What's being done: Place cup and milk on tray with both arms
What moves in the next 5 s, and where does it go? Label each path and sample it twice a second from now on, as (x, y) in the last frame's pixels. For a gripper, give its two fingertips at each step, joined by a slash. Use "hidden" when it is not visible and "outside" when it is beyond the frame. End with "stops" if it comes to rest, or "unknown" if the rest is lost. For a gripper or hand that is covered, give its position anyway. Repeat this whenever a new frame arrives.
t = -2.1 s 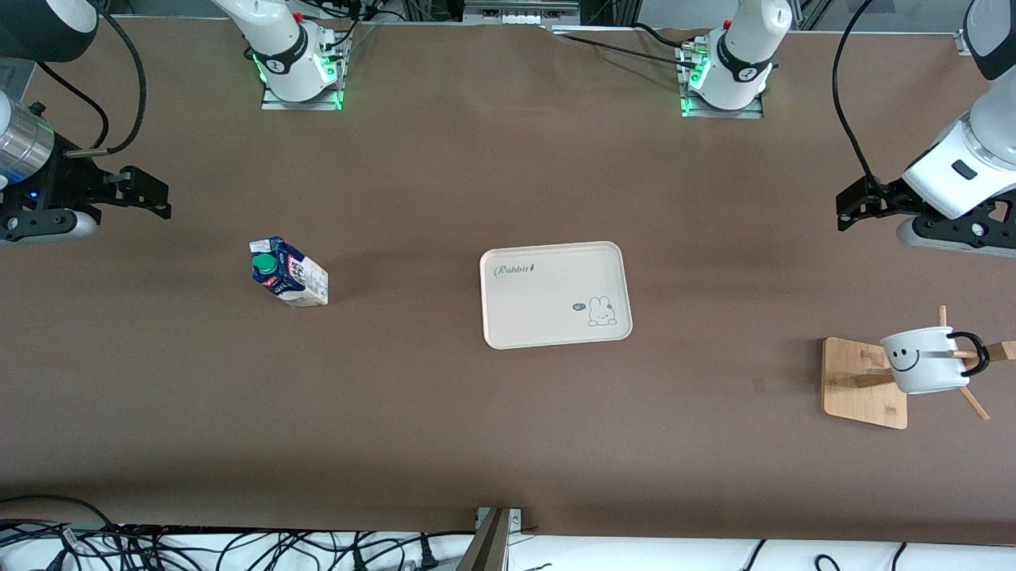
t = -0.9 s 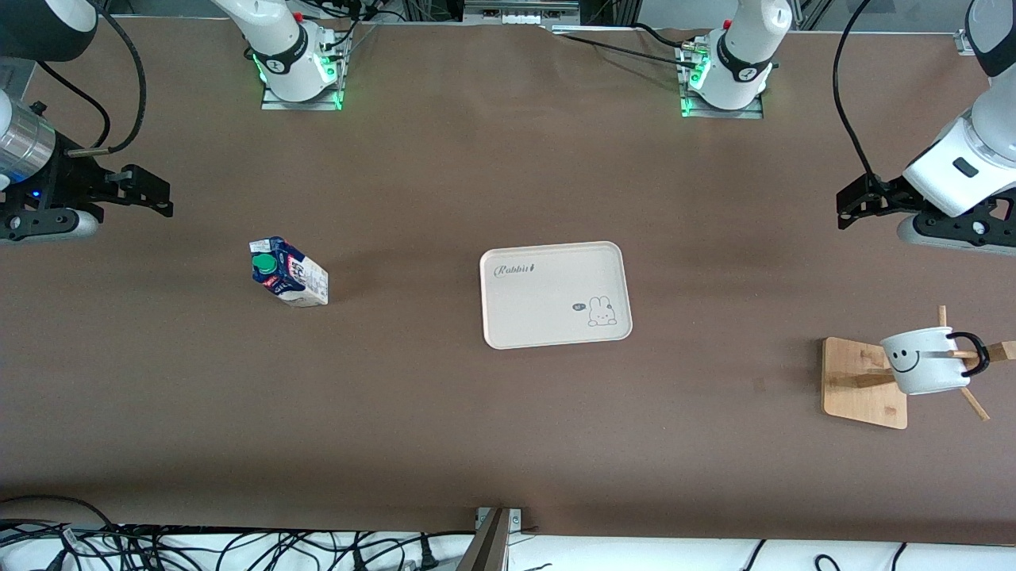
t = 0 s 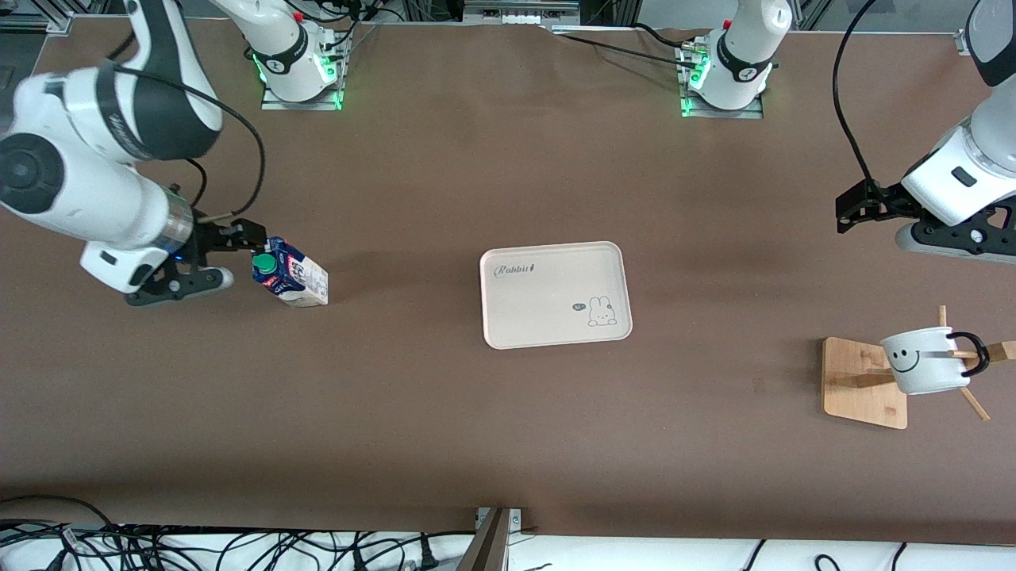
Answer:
blue and white milk carton: (290, 273) (290, 273) (290, 273) (291, 273) (299, 271) (345, 270) (437, 271) (505, 271) stops
robot's right gripper: (206, 260)/(259, 248) (235, 269)/(284, 259) (242, 256)/(288, 247) (253, 254)/(283, 248) (258, 255)/(283, 250) (309, 251)/(335, 247) (418, 257)/(445, 254) (488, 250)/(514, 246) (488, 256)/(513, 252) (480, 262)/(520, 255) (447, 262)/(499, 257)

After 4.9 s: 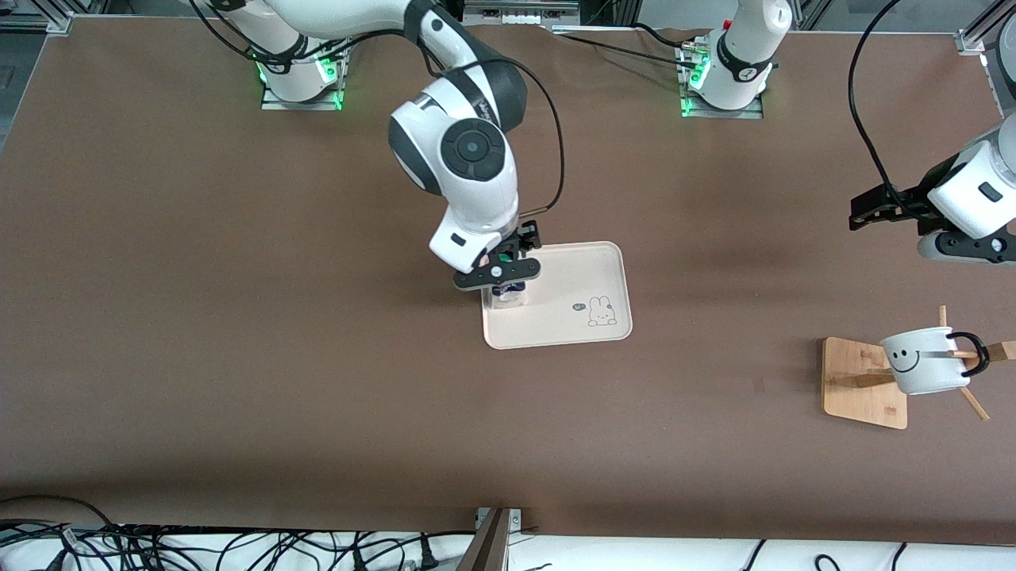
robot's right gripper: (467, 262)/(517, 255) (337, 264)/(396, 263) (215, 235)/(275, 233) (145, 168)/(205, 167) (114, 172)/(174, 169) (101, 174)/(164, 172) (99, 184)/(162, 182) stops

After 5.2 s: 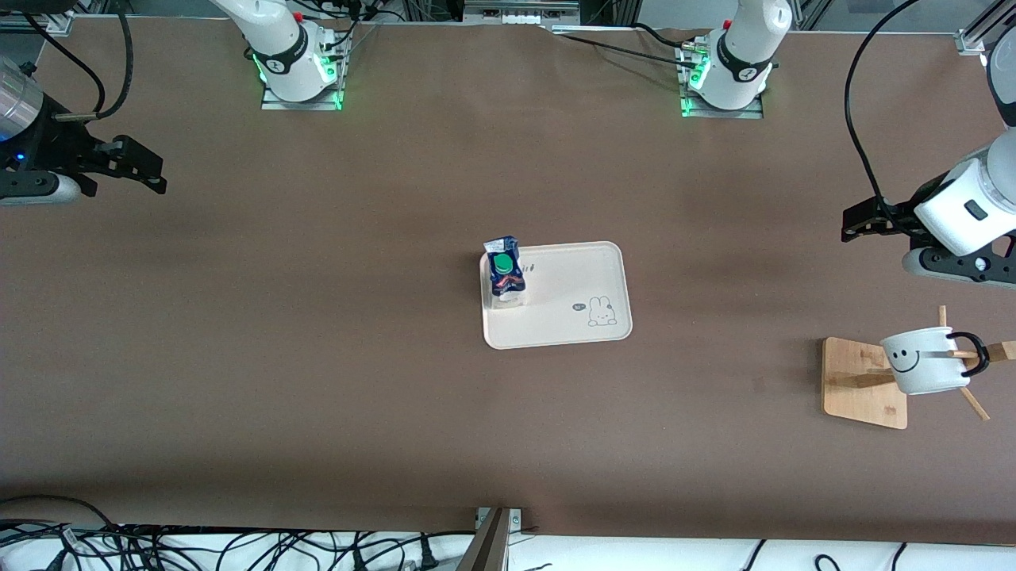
white smiley cup: (930, 360) (930, 360) (930, 360) (930, 360) (930, 360) (931, 361) (934, 366) (937, 370) (917, 364) (864, 342) (824, 325)
robot's left gripper: (846, 235)/(909, 244) (850, 236)/(914, 245) (848, 236)/(912, 246) (840, 242)/(902, 245) (848, 270)/(909, 259) (880, 321)/(921, 295) (882, 348)/(909, 323) (898, 365)/(908, 356) (897, 363)/(900, 361) (837, 343)/(842, 341) (772, 295)/(778, 294)

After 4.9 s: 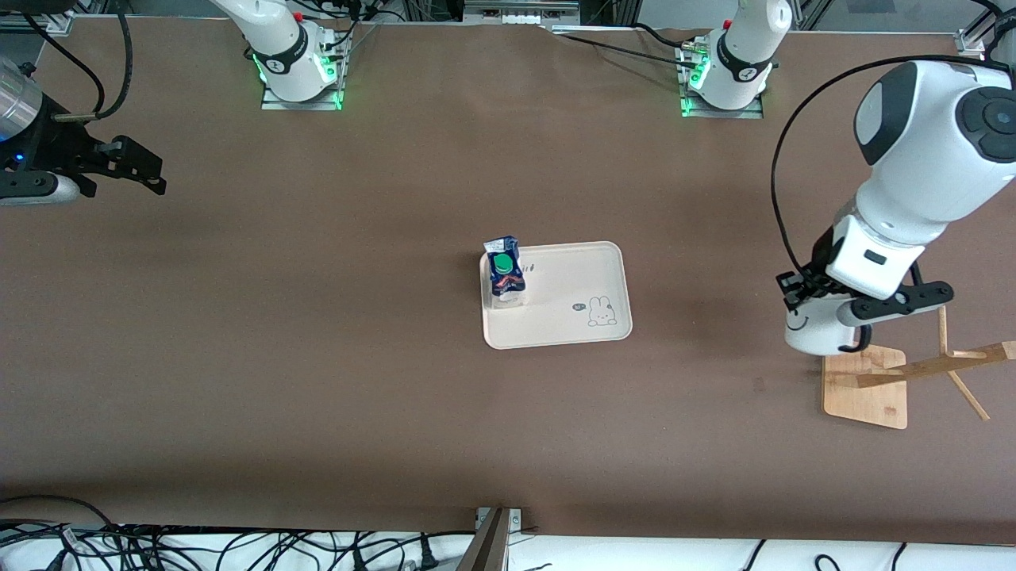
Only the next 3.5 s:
white smiley cup: (824, 325) hidden hidden hidden hidden (583, 268) stops
robot's left gripper: (790, 304)/(795, 303) (662, 276)/(666, 274) (578, 274)/(582, 272) (552, 261)/(557, 259) (548, 275)/(579, 262) (663, 272)/(717, 260) (802, 238)/(872, 242) (870, 213)/(938, 225)

